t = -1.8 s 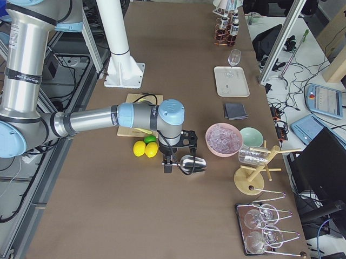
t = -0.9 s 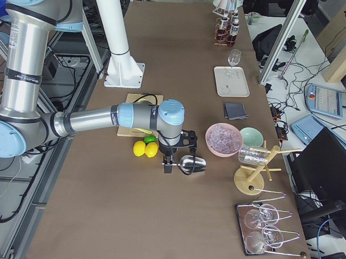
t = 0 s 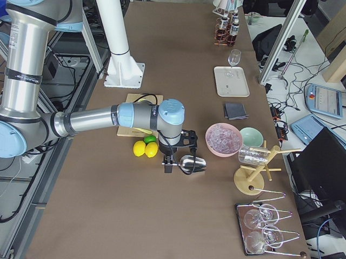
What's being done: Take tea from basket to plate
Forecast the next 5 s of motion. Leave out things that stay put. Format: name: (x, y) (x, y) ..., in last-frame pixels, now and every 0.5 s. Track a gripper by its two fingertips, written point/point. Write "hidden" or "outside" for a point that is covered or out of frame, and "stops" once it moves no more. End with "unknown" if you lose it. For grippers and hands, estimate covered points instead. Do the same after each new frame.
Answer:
copper wire basket: (226, 30) (226, 30) (226, 30) (226, 30) (226, 30) (226, 30) (226, 30) (226, 29) (225, 24) (220, 22) (213, 21)
tea bottle with white cap: (233, 33) (233, 33) (233, 33) (233, 33) (233, 33) (233, 33) (233, 33) (233, 32) (232, 27) (227, 25) (221, 24)
tea bottle with white cap: (222, 28) (222, 28) (222, 28) (222, 28) (222, 28) (222, 28) (222, 28) (222, 27) (221, 22) (216, 19) (209, 18)
tea bottle with white cap: (233, 24) (233, 24) (233, 24) (233, 24) (233, 24) (233, 24) (233, 24) (233, 23) (231, 18) (225, 15) (218, 14)
robot's left gripper: outside outside/(216, 1) outside outside (239, 0)/(228, 2) (237, 2)/(228, 3) (236, 3)/(230, 4) (233, 4)/(230, 4) outside outside outside
robot's right gripper: (167, 153)/(167, 171) (167, 153)/(167, 171) (168, 154)/(168, 172) (170, 155)/(171, 173) (182, 150)/(181, 168) (197, 141)/(192, 158) (202, 139)/(195, 154) (203, 137)/(196, 152) (199, 135)/(191, 149) (197, 135)/(189, 149) (197, 136)/(188, 151)

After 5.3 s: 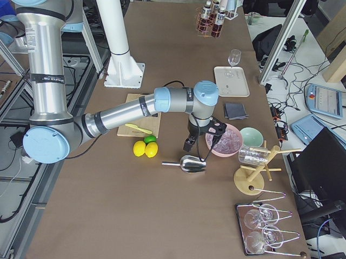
copper wire basket: (210, 21) (204, 27) (198, 34) (192, 40) (186, 47) (180, 53) (177, 58) (175, 63) (174, 65) stops
tea bottle with white cap: (218, 24) (213, 29) (209, 35) (203, 42) (196, 50) (189, 58) (186, 63) (183, 67) (182, 69) stops
tea bottle with white cap: (205, 17) (199, 24) (193, 32) (187, 38) (181, 44) (175, 50) (173, 55) (171, 60) (170, 62) stops
tea bottle with white cap: (214, 13) (206, 20) (199, 26) (194, 32) (191, 38) (188, 44) (186, 50) (185, 55) (184, 57) stops
robot's left gripper: outside outside (201, 4)/(198, 4) (195, 10)/(192, 10) (192, 19)/(188, 19) (189, 25)/(186, 25) (187, 29)/(184, 29) (183, 35)/(180, 35) (180, 39)/(176, 39) stops
robot's right gripper: (197, 136)/(188, 151) (197, 137)/(188, 151) (196, 137)/(187, 151) (196, 136)/(187, 151) (194, 137)/(187, 152) (193, 138)/(187, 154) (191, 139)/(186, 155) (195, 131)/(190, 147) (207, 106)/(201, 120) (208, 82)/(201, 93) (202, 64)/(195, 74)

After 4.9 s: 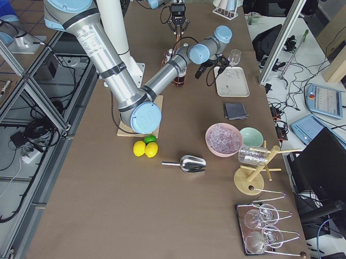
copper wire basket: (175, 68) (175, 68) (175, 68) (175, 68) (175, 68) (176, 68) (176, 68) (176, 67) (178, 62) (183, 52) (189, 42)
tea bottle with white cap: (181, 72) (181, 72) (181, 72) (181, 72) (182, 71) (187, 65) (193, 59) (203, 57) (214, 61) (222, 68) (230, 75)
tea bottle with white cap: (169, 65) (169, 65) (169, 65) (169, 65) (169, 65) (170, 65) (171, 65) (170, 65) (172, 60) (179, 50) (185, 39)
tea bottle with white cap: (183, 59) (183, 59) (183, 59) (183, 59) (183, 59) (183, 59) (184, 59) (184, 59) (186, 54) (191, 45) (197, 36)
robot's left gripper: (180, 41)/(177, 41) (180, 40)/(177, 40) (180, 40)/(177, 40) (181, 40)/(177, 40) (181, 40)/(177, 40) (180, 40)/(177, 40) (180, 40)/(177, 40) (180, 40)/(177, 40) (180, 40)/(177, 40) (181, 31)/(177, 32) (194, 13)/(190, 13)
robot's right gripper: (204, 69)/(197, 78) (195, 58)/(188, 67) (189, 58)/(183, 66) (186, 60)/(182, 66) (183, 61)/(181, 64) (185, 58)/(182, 62) (193, 50)/(191, 54) (206, 42)/(203, 45) (221, 52)/(218, 56) (234, 67)/(231, 70) (236, 66)/(234, 69)

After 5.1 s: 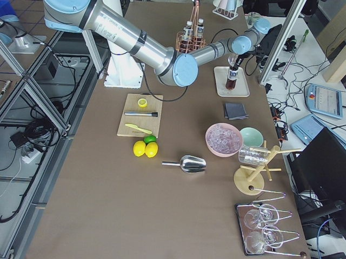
copper wire basket: (191, 39) (205, 31) (219, 23) (225, 21) (225, 23) (225, 24) (226, 25) (227, 26) (227, 26) stops
tea bottle with white cap: (187, 37) (201, 29) (215, 22) (221, 19) (221, 21) (221, 23) (222, 24) (223, 24) (223, 25) (221, 25) (220, 26)
tea bottle with white cap: (198, 34) (212, 26) (226, 19) (231, 17) (232, 18) (232, 20) (232, 21) (233, 22) (233, 22) (231, 22) (229, 22)
robot's left gripper: (199, 8)/(196, 8) outside/(213, 1) outside outside outside outside outside outside outside outside outside
robot's right gripper: (235, 65)/(233, 69) (234, 65)/(233, 69) (234, 60)/(232, 68) (227, 53)/(224, 63) (221, 65)/(219, 77) (204, 96)/(205, 109) (186, 136)/(187, 152) (166, 167)/(168, 185) (163, 172)/(163, 192) (164, 170)/(164, 190) (171, 167)/(172, 186)

